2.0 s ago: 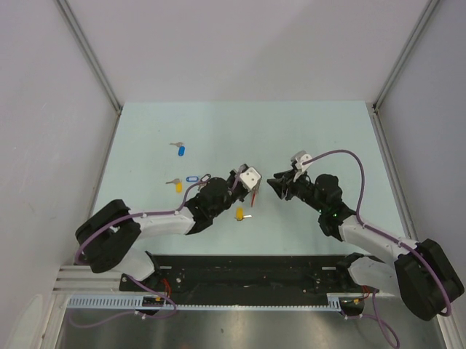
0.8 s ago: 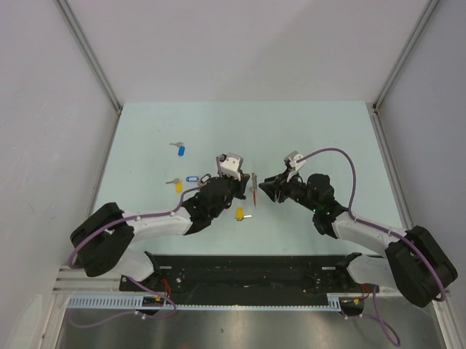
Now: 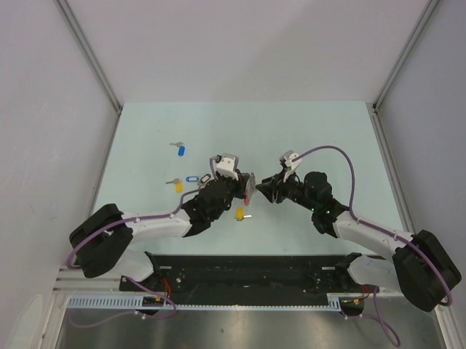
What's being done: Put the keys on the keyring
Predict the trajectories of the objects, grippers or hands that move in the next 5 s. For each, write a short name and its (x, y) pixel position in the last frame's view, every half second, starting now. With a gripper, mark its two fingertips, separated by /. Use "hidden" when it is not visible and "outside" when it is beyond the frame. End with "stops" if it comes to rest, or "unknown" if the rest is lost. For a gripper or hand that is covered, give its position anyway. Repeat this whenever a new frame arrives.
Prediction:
keyring with red tag: (250, 189) (238, 183) (219, 183) (212, 184) (212, 185) (212, 186) (210, 191) (208, 194) stops
key with yellow tag: (242, 214) (242, 214) (242, 214) (242, 214) (242, 214) (242, 214) (260, 216) stops
robot's left gripper: (248, 174)/(248, 174) (233, 167)/(233, 167) (207, 162)/(207, 162) (203, 169)/(203, 169) (202, 170)/(202, 170) (203, 170)/(203, 170) (199, 175)/(199, 175) (198, 179)/(198, 179) stops
robot's right gripper: (256, 186)/(262, 181) (250, 208)/(255, 203) (243, 216)/(245, 213) (236, 215)/(237, 212) (237, 219)/(237, 217) (238, 218)/(238, 218) (249, 213)/(249, 213) (263, 214)/(263, 214) (256, 215)/(259, 211) (259, 215)/(261, 211) (262, 217)/(264, 214)

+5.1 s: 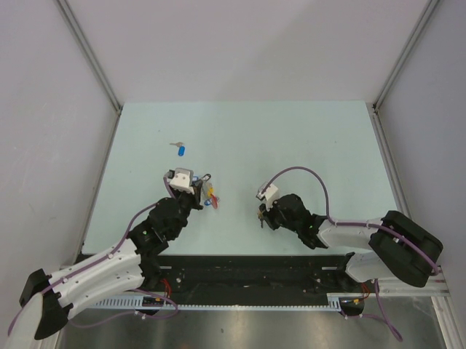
keyring with red tag: (210, 196) (211, 196) (211, 197) (215, 196) (227, 203) (238, 207) (244, 209) stops
key with yellow tag: (261, 217) (261, 218) (261, 217) (256, 213) (248, 201) (247, 204) (247, 204) (247, 203) (248, 203) (247, 203) (263, 198)
robot's left gripper: (201, 180)/(201, 180) (201, 181)/(201, 181) (202, 181)/(202, 181) (208, 180)/(208, 180) (222, 187)/(222, 187) (237, 193)/(237, 193) (242, 197)/(242, 197) stops
robot's right gripper: (260, 214)/(262, 212) (259, 214)/(261, 212) (260, 213)/(260, 213) (257, 209)/(257, 209) (247, 196)/(247, 196) (249, 199)/(249, 199) (247, 201)/(247, 201) (249, 197)/(249, 197) (249, 198)/(249, 198) (247, 200)/(247, 200) (258, 195)/(258, 195)

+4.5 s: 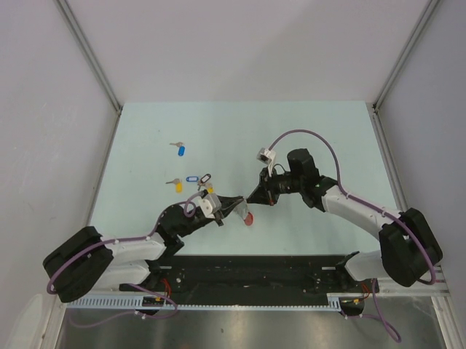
key with yellow tag: (247, 203) (263, 198) (277, 196) (278, 198) (276, 198) hidden (276, 198) stops
robot's right gripper: (247, 200)/(247, 200) (258, 195)/(258, 195) (285, 190)/(285, 190) (277, 190)/(277, 190) (272, 194)/(275, 192) (257, 191)/(262, 186) (245, 203)/(247, 198) (240, 201)/(241, 197) (238, 204)/(239, 200) stops

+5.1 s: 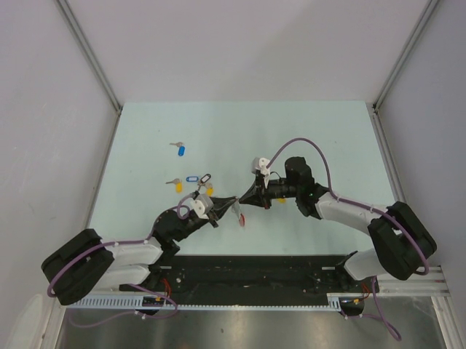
robot's left gripper: (235, 198)/(235, 198) (228, 186)/(238, 196) (222, 188)/(233, 200) (229, 191)/(236, 203) (233, 191)/(240, 200) (237, 192)/(242, 199) (240, 196)/(243, 200) stops
robot's right gripper: (239, 201)/(239, 201) (242, 199)/(242, 199) (244, 197)/(244, 197) (244, 196)/(244, 196) (244, 197)/(244, 197) (245, 199)/(245, 199) (245, 199)/(245, 199) (245, 199)/(245, 199) (248, 197)/(248, 195) (248, 197)/(248, 193) (244, 199)/(245, 193)

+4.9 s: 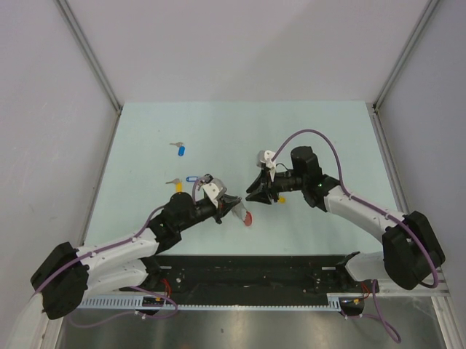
keyring with red tag: (242, 212) (243, 210) (243, 209) (244, 208) (241, 208) (240, 207) (240, 208) (247, 218) (251, 221) stops
robot's left gripper: (240, 199)/(240, 199) (240, 197)/(240, 197) (239, 196)/(239, 196) (237, 194)/(237, 194) (237, 194)/(237, 194) (236, 193)/(236, 193) (237, 196)/(237, 196) (245, 204)/(245, 204) (249, 208)/(249, 208) stops
robot's right gripper: (246, 198)/(246, 192) (240, 199)/(241, 194) (243, 192)/(244, 188) (241, 192)/(242, 189) (238, 193)/(239, 190) (238, 191)/(238, 189) (245, 187)/(247, 184) (250, 203)/(250, 197) (252, 207)/(251, 203) (252, 208)/(252, 205) (251, 209)/(250, 207)

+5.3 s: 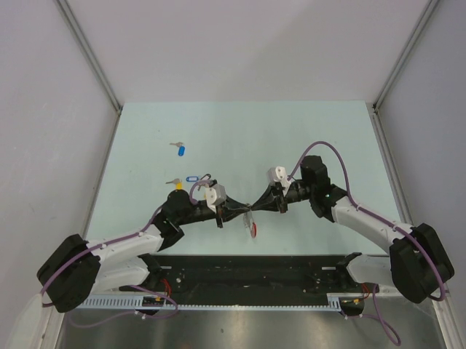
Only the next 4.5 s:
keyring with red tag: (250, 222) (248, 221) (248, 221) (248, 221) (248, 221) (248, 219) (244, 215) stops
robot's left gripper: (250, 208)/(250, 208) (244, 202)/(246, 208) (244, 201)/(246, 207) (245, 203)/(247, 208) (246, 206)/(247, 208) (247, 207)/(247, 207) (242, 204)/(242, 204) (238, 200)/(238, 200) stops
robot's right gripper: (251, 208)/(251, 208) (251, 207)/(251, 207) (251, 207)/(251, 207) (251, 208)/(251, 208) (251, 208)/(251, 208) (250, 207)/(250, 206) (259, 186)/(264, 178) (273, 189)/(278, 186) (273, 192)/(276, 190) (273, 193)/(275, 192)

